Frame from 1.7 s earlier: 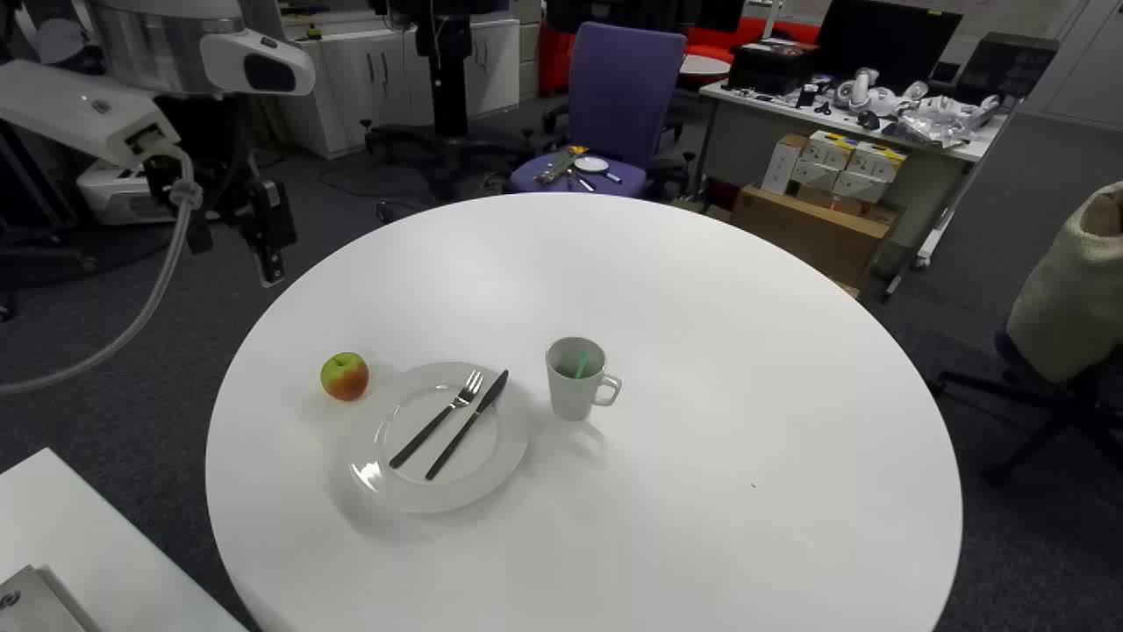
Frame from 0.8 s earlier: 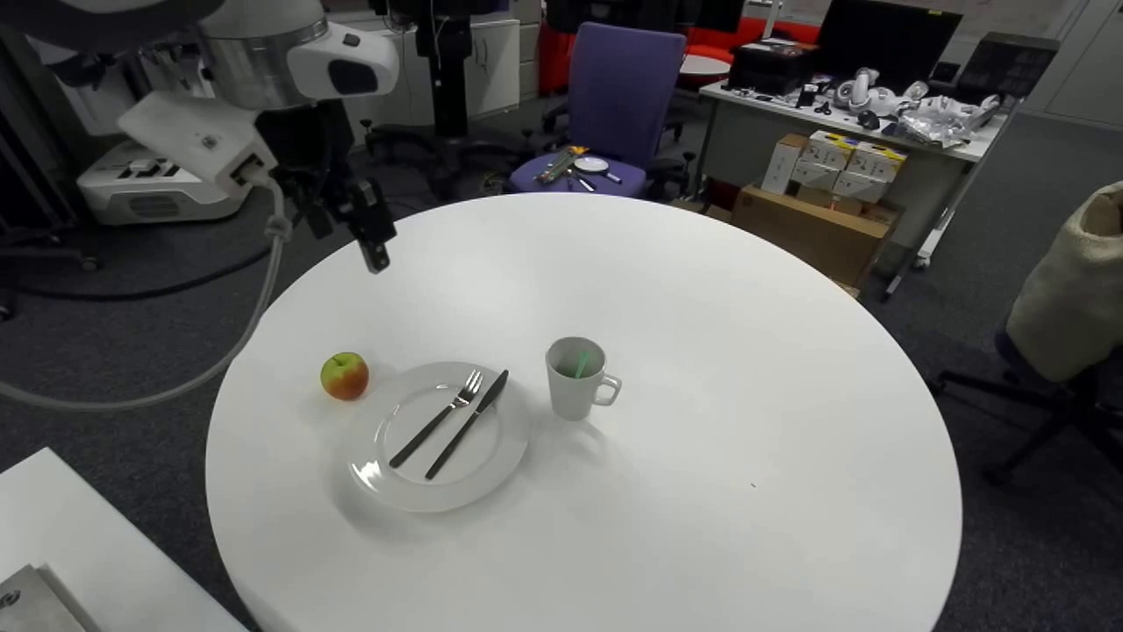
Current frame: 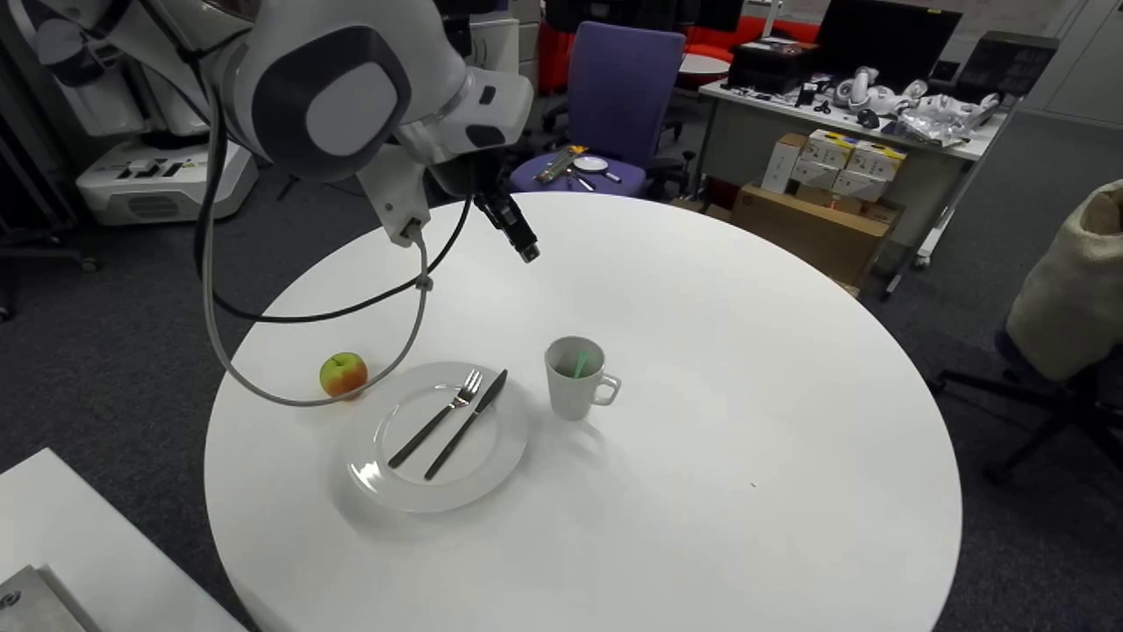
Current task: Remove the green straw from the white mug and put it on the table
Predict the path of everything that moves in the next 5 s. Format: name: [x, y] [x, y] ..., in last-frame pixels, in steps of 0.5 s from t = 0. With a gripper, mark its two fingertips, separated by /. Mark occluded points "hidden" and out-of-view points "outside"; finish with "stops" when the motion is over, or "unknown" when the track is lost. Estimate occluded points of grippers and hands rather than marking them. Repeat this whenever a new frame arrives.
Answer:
green straw: [577, 376] [577, 376] [577, 376] [577, 376] [577, 376] [577, 376] [577, 376] [577, 376] [577, 376] [577, 376] [583, 352]
gripper: [534, 255]/[502, 218] [541, 253]/[510, 216] [637, 257]/[607, 211] [695, 216]/[679, 167] [603, 260]/[604, 221] [544, 308]/[556, 270] [555, 336]/[573, 294] [563, 372]/[586, 328] [565, 389]/[596, 348] [601, 381]/[617, 359] [613, 363]/[614, 362]

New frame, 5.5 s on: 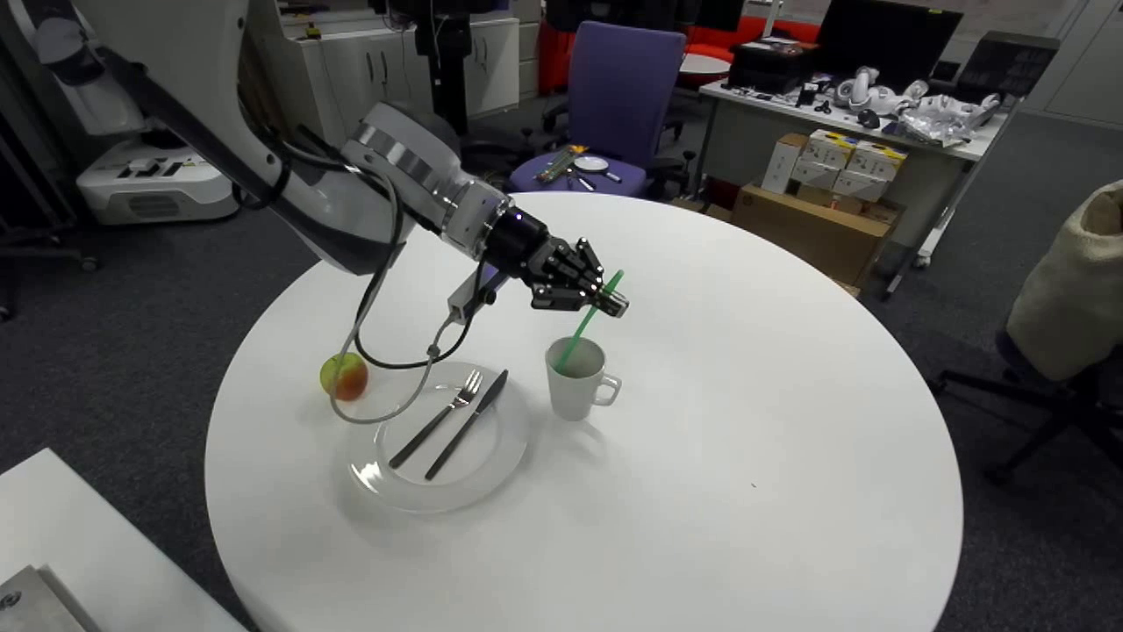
green straw: [590, 320] [640, 314] [689, 328] [674, 400] [624, 466] [629, 492] [662, 449] [647, 410] [627, 396] stops
gripper: [625, 311]/[625, 310] [674, 257]/[674, 256] [764, 321]/[765, 319] [745, 401]/[746, 400] [703, 473]/[702, 472] [704, 487]/[703, 487] [767, 434]/[766, 433] [714, 412]/[714, 411] [679, 395]/[679, 395] [688, 411]/[687, 410] [689, 408]/[688, 407]

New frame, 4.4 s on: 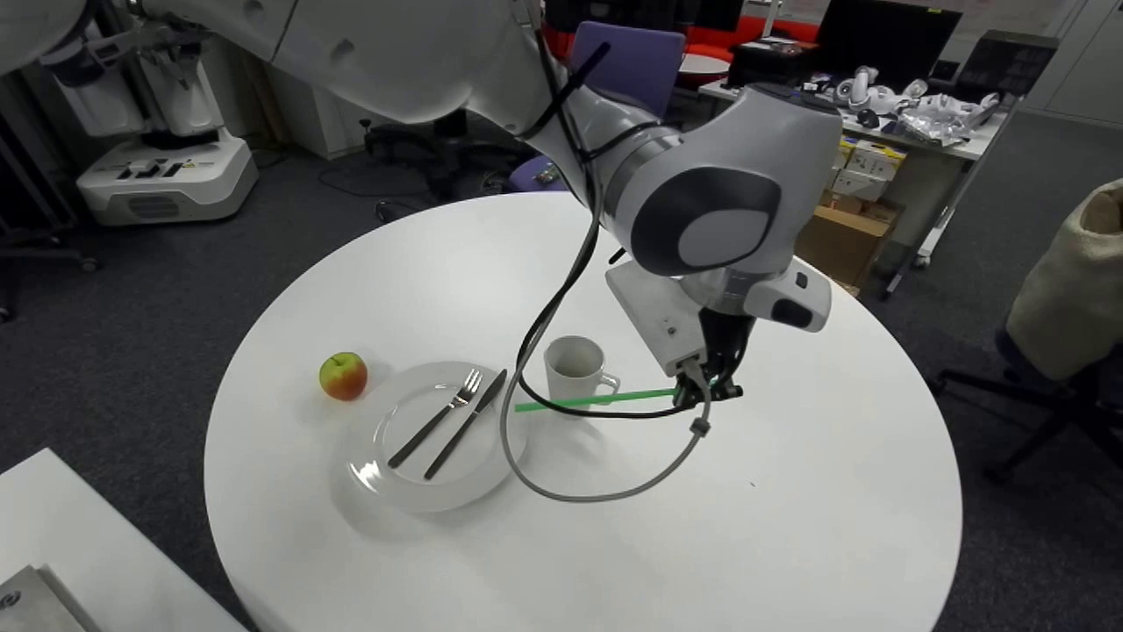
green straw: [621, 397] [626, 397] [630, 400] [634, 419] [660, 435] [662, 446] [664, 457] stops
gripper: [684, 410]/[683, 409] [689, 407]/[688, 406] [689, 410]/[688, 409] [688, 430]/[687, 429] [719, 438]/[718, 437] [724, 440]/[723, 439] [737, 447]/[716, 426] [745, 457]/[704, 414] [762, 423]/[726, 377] [771, 388]/[733, 341] [733, 375]/[692, 334]

